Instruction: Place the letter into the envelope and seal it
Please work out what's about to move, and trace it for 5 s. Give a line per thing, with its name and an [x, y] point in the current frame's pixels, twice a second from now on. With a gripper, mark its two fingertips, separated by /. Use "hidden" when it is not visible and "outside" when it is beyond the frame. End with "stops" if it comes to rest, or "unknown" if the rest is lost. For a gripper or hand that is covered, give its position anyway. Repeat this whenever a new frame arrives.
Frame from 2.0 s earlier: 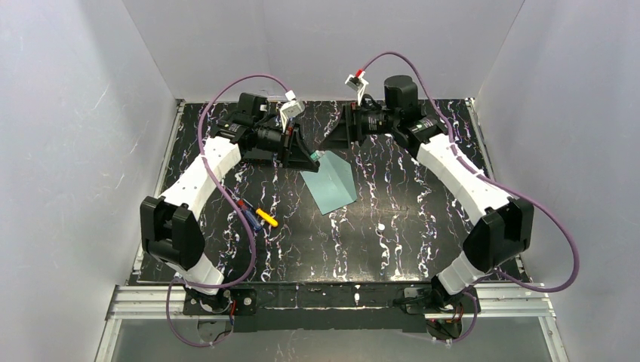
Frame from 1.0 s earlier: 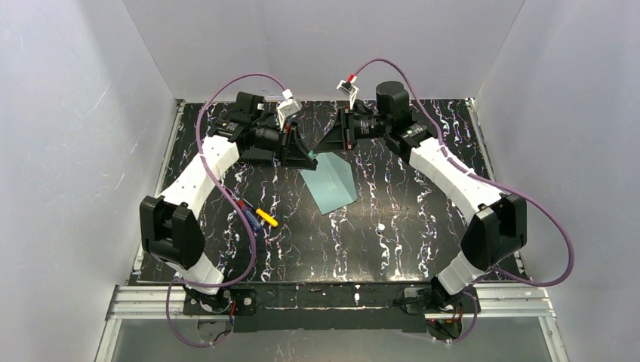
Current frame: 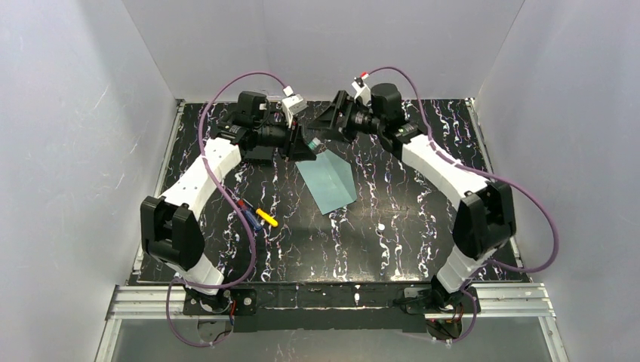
robot's left gripper: [315, 154]/[317, 157] [324, 156]/[324, 157] [323, 152]/[323, 154] [316, 146]/[320, 154] [316, 147]/[319, 150] [317, 148]/[318, 150] [317, 149]/[319, 151] [317, 146]/[318, 148] [316, 144]/[317, 146] [302, 139]/[315, 153] [253, 137]/[280, 139]
robot's right gripper: [308, 126]/[320, 135] [311, 132]/[317, 134] [314, 136]/[319, 138] [315, 133]/[316, 134] [316, 130]/[317, 131] [311, 129]/[319, 137] [311, 136]/[315, 140] [310, 138]/[313, 140] [308, 137]/[310, 139] [309, 136]/[312, 137] [327, 131]/[330, 130]

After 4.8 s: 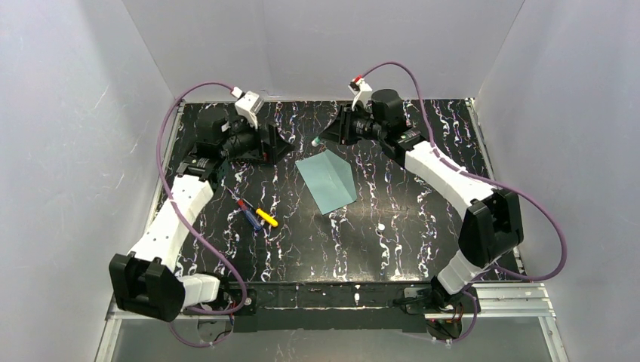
green and white glue stick: [319, 140] [332, 151] [326, 164] stops
robot's left gripper: [272, 134]/[294, 145] [267, 150]/[282, 144] [305, 160]/[311, 155] [311, 164]/[314, 162] stops
robot's right gripper: [320, 135]/[324, 135] [329, 150]/[333, 148] [327, 173]/[331, 171] [329, 176]/[333, 174] [327, 175]/[331, 173] [323, 170]/[327, 168] [327, 183]/[331, 180] [320, 172]/[324, 170] [326, 180]/[330, 178] [322, 172]/[326, 170] [327, 179]/[331, 177]

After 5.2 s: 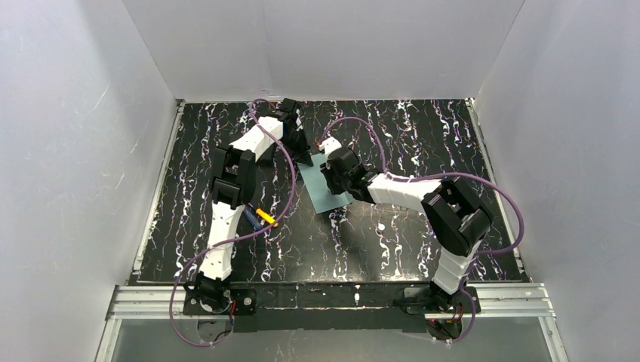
green and white glue stick: [324, 168] [361, 148] [370, 197] [370, 217] [366, 212] [358, 204] stops
robot's left gripper: [311, 165]/[311, 164] [310, 165]/[317, 161] [293, 164]/[311, 158] [294, 186]/[311, 179] [296, 187]/[313, 178] [302, 184]/[310, 180] [310, 183]/[311, 182] stops
robot's right gripper: [329, 184]/[333, 182] [359, 144]/[363, 145] [369, 196]/[372, 198] [372, 212]/[375, 215] [373, 213]/[383, 221] [374, 188]/[377, 190] [351, 166]/[352, 166] [332, 169]/[332, 170] [326, 176]/[326, 177] [323, 180]/[325, 179] [323, 181]/[324, 180]

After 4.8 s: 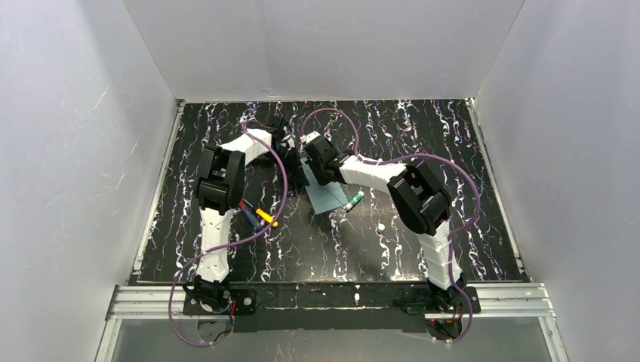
teal envelope: [323, 184] [320, 187] [317, 191] [314, 193] [313, 193] [312, 194] [311, 194] stops
green and white glue stick: [354, 201] [355, 203] [355, 204] [352, 202] [349, 200] [347, 197] [343, 194] [338, 191] [333, 189] stops
robot's left gripper: [308, 185]/[309, 184] [308, 183]/[308, 183] [308, 183]/[309, 182] [308, 183]/[309, 182] [309, 183]/[309, 182] [300, 180]/[302, 179] [309, 203]/[310, 203] [308, 213]/[308, 212] stops
robot's right gripper: [323, 180]/[324, 179] [325, 186]/[326, 186] [322, 196]/[327, 193] [318, 205]/[330, 194] [314, 206]/[329, 193] [324, 199]/[326, 198] [318, 196]/[319, 196] [312, 197]/[314, 196] [308, 196]/[312, 193] [306, 188]/[308, 187] [319, 176]/[321, 175]

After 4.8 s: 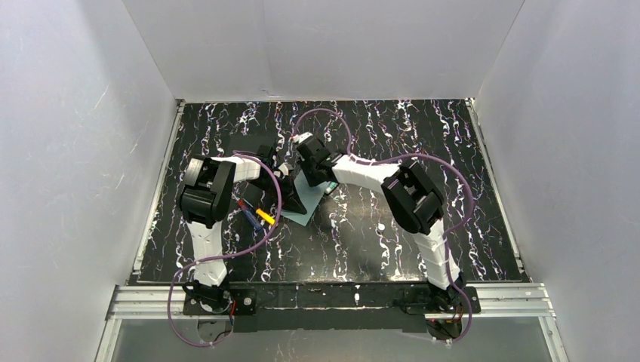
green and white glue stick: [331, 188] [331, 188] [333, 189] [353, 202] [372, 217] [380, 224] stops
robot's left gripper: [305, 213]/[305, 212] [304, 212]/[305, 212] [304, 212]/[305, 212] [304, 212]/[305, 212] [304, 212]/[305, 212] [304, 212]/[305, 211] [304, 212]/[305, 211] [304, 212]/[305, 211] [304, 211]/[304, 211] [304, 211]/[304, 211] [300, 200]/[305, 196]
robot's right gripper: [312, 181]/[314, 181] [314, 182]/[315, 182] [309, 190]/[310, 189] [317, 188]/[319, 186] [324, 185]/[327, 183] [311, 192]/[313, 191] [317, 190]/[319, 189] [324, 188]/[326, 187] [306, 202]/[308, 201] [322, 184]/[324, 183] [353, 172]/[366, 172]

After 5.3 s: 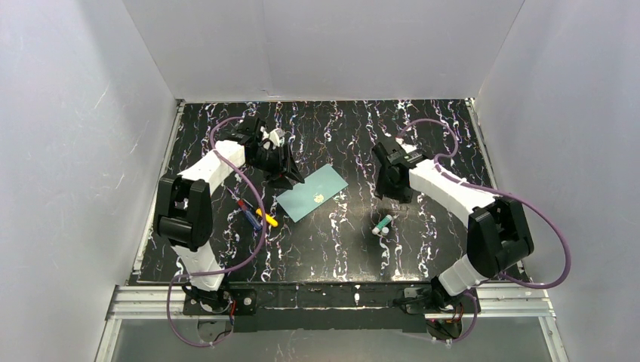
green and white glue stick: [381, 225] [380, 224] [375, 217] [344, 174] [324, 150] [324, 147] [320, 153] [316, 148] [311, 141] stops
robot's left gripper: [294, 187]/[304, 181] [285, 191]/[298, 184] [283, 191]/[298, 184] [297, 175]/[311, 166] [323, 151]/[330, 145] [329, 149]/[331, 147] [325, 157]/[326, 158] [325, 157]/[325, 158] [314, 146]/[317, 148] stops
robot's right gripper: [383, 198]/[399, 202] [380, 214]/[392, 221] [382, 215]/[385, 216] [345, 160]/[348, 161] [322, 132]/[324, 134] [318, 132]/[326, 136] [321, 141]/[326, 140] [320, 141]/[324, 141] [312, 134]/[320, 137] [309, 129]/[311, 131] [309, 129]/[311, 130]

